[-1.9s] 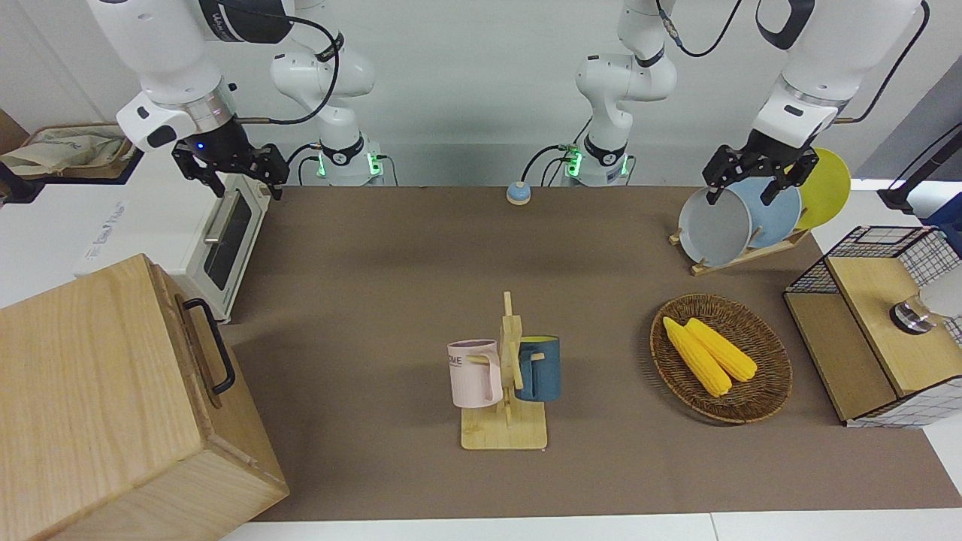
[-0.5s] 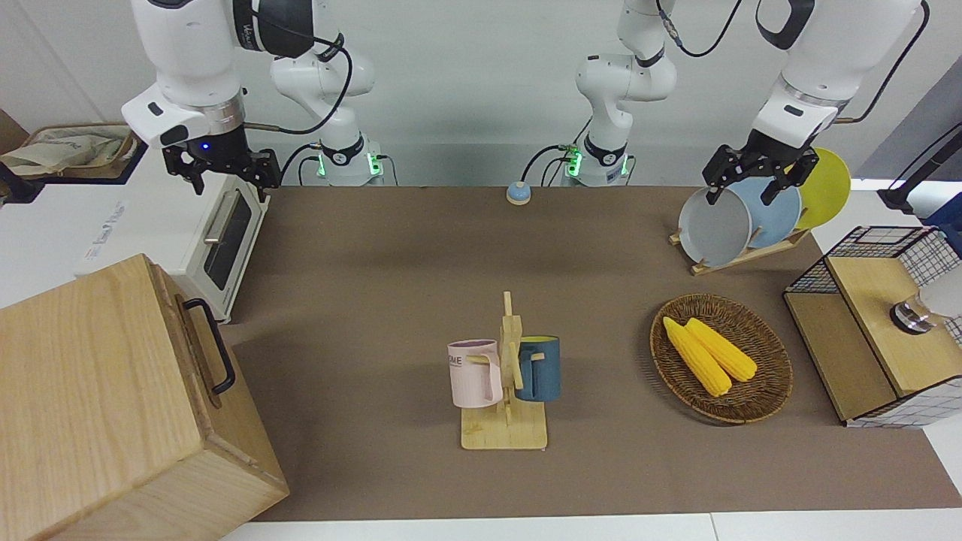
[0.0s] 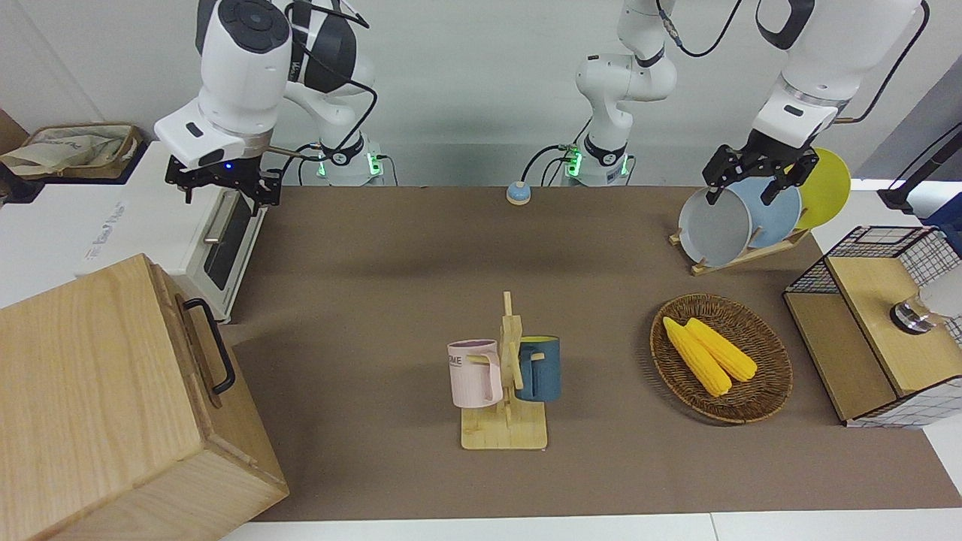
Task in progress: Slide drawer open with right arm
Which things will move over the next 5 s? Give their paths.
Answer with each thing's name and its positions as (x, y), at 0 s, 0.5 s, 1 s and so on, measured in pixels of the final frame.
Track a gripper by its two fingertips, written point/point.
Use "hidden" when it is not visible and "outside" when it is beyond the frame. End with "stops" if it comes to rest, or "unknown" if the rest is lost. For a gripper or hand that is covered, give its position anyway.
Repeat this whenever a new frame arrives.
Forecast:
robot's right gripper: (193, 199)/(253, 211) (196, 222)/(254, 238) (200, 258)/(250, 275) (204, 291)/(245, 309) (215, 319)/(245, 337) (206, 327)/(235, 347) (206, 329)/(236, 350) (192, 329)/(223, 350) (191, 336)/(208, 347) (198, 339)/(204, 344) (214, 331)/(219, 336)

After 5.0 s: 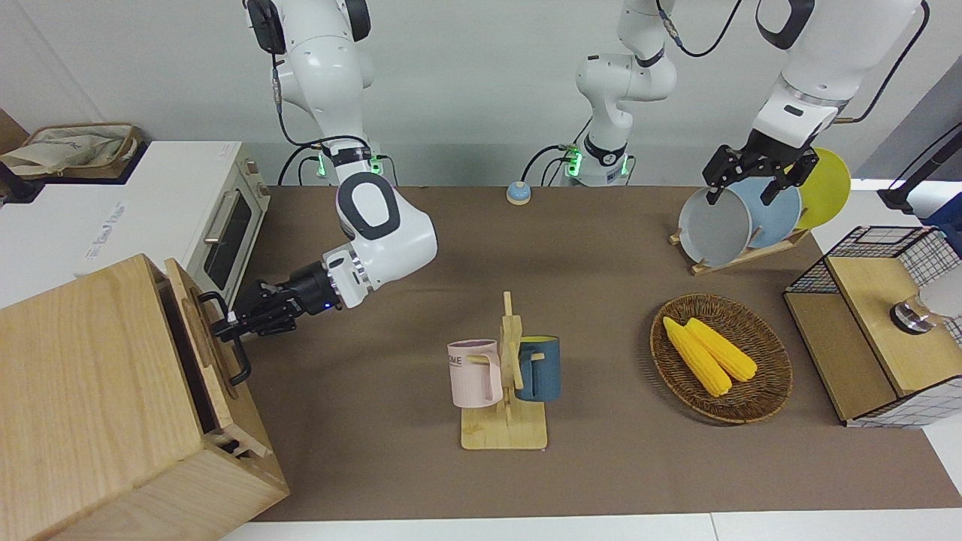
wooden drawer with black handle: (143, 391) (169, 379) (200, 365) (228, 351) (249, 341) (271, 331) (281, 326) stops
small green packet: hidden (174, 358) (201, 345) (231, 331) (255, 320) (278, 309) (291, 304) stops
robot's right gripper: (214, 331)/(219, 336) (244, 318)/(248, 323) (279, 302)/(283, 307) (308, 288)/(312, 293) (334, 277)/(336, 282) (355, 267)/(357, 271) (366, 262)/(368, 267) (370, 262)/(371, 267) (382, 253)/(386, 266) (392, 233)/(399, 260) (390, 233)/(399, 260)

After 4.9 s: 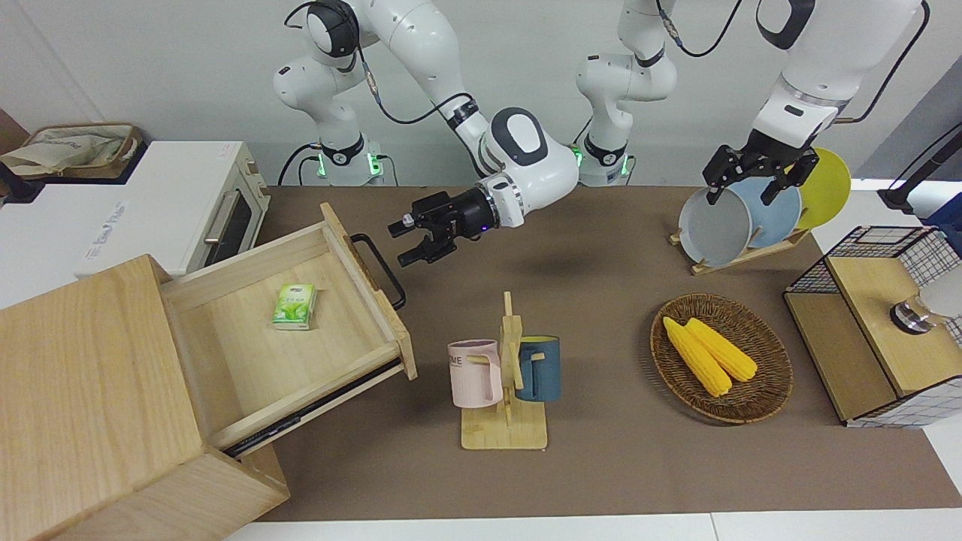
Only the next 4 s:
robot's right gripper: (391, 233)/(399, 261) (387, 223)/(407, 248) (361, 194)/(405, 213) (313, 164)/(368, 177) (247, 154)/(303, 160) (209, 162)/(265, 167) (206, 179)/(260, 185) (210, 202)/(262, 207) (214, 204)/(265, 211)

